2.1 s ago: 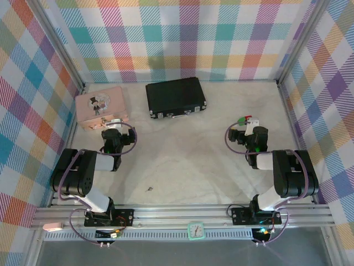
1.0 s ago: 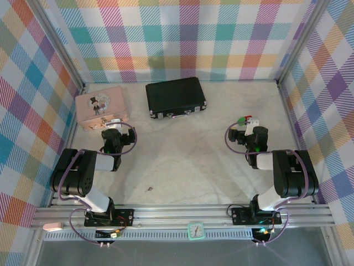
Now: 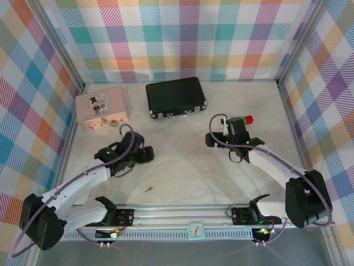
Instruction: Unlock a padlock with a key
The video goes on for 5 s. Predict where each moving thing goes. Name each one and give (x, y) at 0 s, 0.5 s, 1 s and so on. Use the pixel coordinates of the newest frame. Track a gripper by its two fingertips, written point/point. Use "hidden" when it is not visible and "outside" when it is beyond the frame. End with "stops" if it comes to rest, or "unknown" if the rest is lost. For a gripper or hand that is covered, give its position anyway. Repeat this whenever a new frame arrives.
small metal key: (149, 190) hidden hidden hidden (185, 178) hidden hidden hidden hidden hidden hidden
robot's left gripper: (133, 154)/(149, 153) (149, 185)/(157, 187) (155, 186)/(156, 186) (185, 175)/(185, 175) (170, 159)/(183, 162) (147, 149)/(160, 147) (146, 146)/(159, 143) (141, 144)/(154, 141) (141, 145)/(154, 140) (141, 145)/(154, 141) (161, 144)/(171, 139)
robot's right gripper: (211, 137)/(229, 136) (212, 138)/(231, 138) (214, 139)/(233, 138) (216, 139)/(235, 139) (208, 147)/(223, 145) (189, 175)/(198, 173) (184, 177)/(190, 176) (187, 174)/(193, 174) (187, 177)/(194, 177) (189, 176)/(189, 176) (193, 151)/(193, 151)

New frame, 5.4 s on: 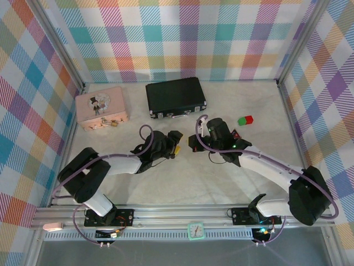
robot's left gripper: (179, 145)/(183, 136) (183, 144)/(184, 133) (184, 140)/(184, 134) (184, 136)/(184, 136) (182, 129)/(182, 129) (179, 118)/(179, 118) (183, 119)/(183, 119) (183, 118)/(183, 118) (186, 118)/(186, 118) (174, 119)/(180, 115) (178, 124)/(185, 122)
robot's right gripper: (190, 138)/(190, 138) (186, 135)/(186, 135) (185, 139)/(186, 139) (188, 139)/(188, 139) (187, 133)/(198, 131) (186, 125)/(190, 126) (184, 123)/(186, 123) (185, 126)/(187, 126) (186, 126)/(186, 126) (189, 130)/(189, 130) (191, 131)/(191, 131)

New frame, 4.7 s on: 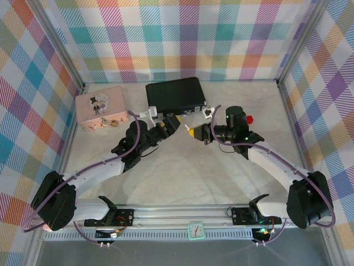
small metal key: (188, 128) (188, 130) (189, 131) (190, 129) (188, 127) (188, 126) (191, 129) (193, 135) stops
pink tin box: (102, 108) (102, 108) (102, 108) (102, 108) (102, 108) (102, 108) (102, 108) (102, 108) (102, 108) (102, 108) (119, 121)
brass padlock: (113, 124) (113, 124) (113, 124) (113, 124) (113, 124) (113, 124) (113, 124) (113, 124) (113, 124) (113, 124) (130, 136)
robot's left gripper: (172, 122)/(180, 118) (183, 123)/(189, 122) (189, 122)/(189, 122) (188, 119)/(188, 119) (189, 120)/(189, 120) (189, 119)/(189, 119) (184, 122)/(191, 119) (136, 85)/(147, 78) (100, 95)/(111, 87) (98, 97)/(109, 90) (108, 108)/(119, 101)
robot's right gripper: (190, 130)/(190, 130) (190, 130)/(190, 130) (189, 131)/(192, 129) (192, 129)/(196, 128) (191, 123)/(193, 122) (190, 124)/(191, 124) (193, 126)/(193, 126) (198, 136)/(198, 136) (199, 135)/(199, 135) (200, 132)/(200, 132) (199, 131)/(199, 131)

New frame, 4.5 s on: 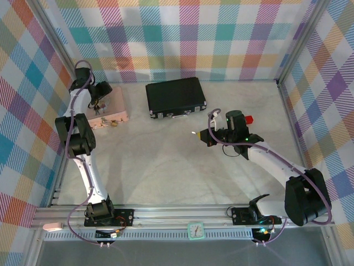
small metal key: (195, 133) (194, 135) (193, 137) (191, 142) (189, 140) (187, 134) (186, 130) (184, 129) (184, 122) (188, 121) (190, 121)
pink tin box: (102, 108) (119, 121) (132, 130) (139, 134) (142, 135) stops
brass padlock: (113, 124) (130, 136) (143, 145) (152, 149) (156, 150) stops
robot's left gripper: (98, 97)/(109, 90) (108, 108)/(118, 101) (133, 122)/(144, 113) (131, 123)/(145, 116) (162, 133)/(172, 126) (176, 128)/(181, 121) (183, 128)/(185, 125) (183, 126)/(183, 126) (180, 116)/(180, 116) (184, 114)/(184, 114) (188, 113)/(188, 113)
robot's right gripper: (200, 132)/(200, 132) (199, 131)/(199, 131) (199, 138)/(199, 138) (195, 143)/(195, 143) (191, 140)/(191, 140) (190, 131)/(190, 131) (189, 127)/(189, 127) (188, 129)/(188, 129) (189, 129)/(205, 120) (193, 124)/(199, 123) (193, 124)/(196, 123)

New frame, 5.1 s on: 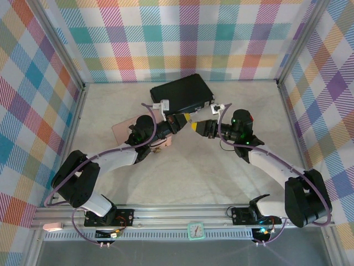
small metal key: (191, 121) (190, 121) (190, 122) (190, 123) (192, 125) (191, 134) (190, 138) (192, 139) (192, 139) (192, 139) (189, 144)
pink tin box: (142, 135) (142, 135) (142, 135) (142, 135) (142, 135) (142, 135) (140, 133) (135, 126) stops
robot's left gripper: (188, 114)/(188, 114) (189, 113)/(189, 113) (190, 114)/(190, 114) (190, 115)/(190, 115) (168, 120)/(177, 118) (144, 161)/(156, 157) (140, 151)/(154, 145) (135, 146)/(149, 137) (144, 146)/(155, 140) (148, 142)/(151, 141) (152, 141)/(154, 140)
robot's right gripper: (193, 122)/(196, 121) (191, 120)/(193, 119) (191, 119)/(192, 118) (192, 117)/(192, 117) (195, 124)/(195, 124) (194, 135)/(194, 135) (195, 137)/(195, 137) (195, 138)/(195, 138) (196, 137)/(196, 137) (196, 137)/(196, 137) (193, 141)/(193, 141)

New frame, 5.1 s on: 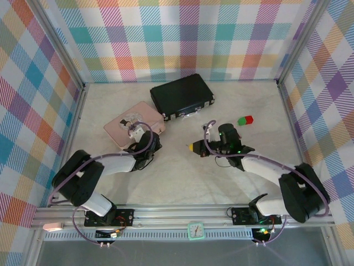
small metal key: (188, 146) (171, 152) (163, 151) (161, 150) (160, 150) (161, 149) (161, 149) (161, 149) (161, 148) (161, 146) (161, 144)
robot's right gripper: (191, 145)/(191, 145) (174, 150)/(174, 150) (165, 149)/(165, 149) (163, 149)/(163, 149) (162, 148)/(162, 148) (164, 149)/(164, 149) (163, 148)/(163, 148) (163, 148)/(163, 148) (163, 147)/(163, 147) (163, 143)/(163, 143) (164, 141)/(164, 141)

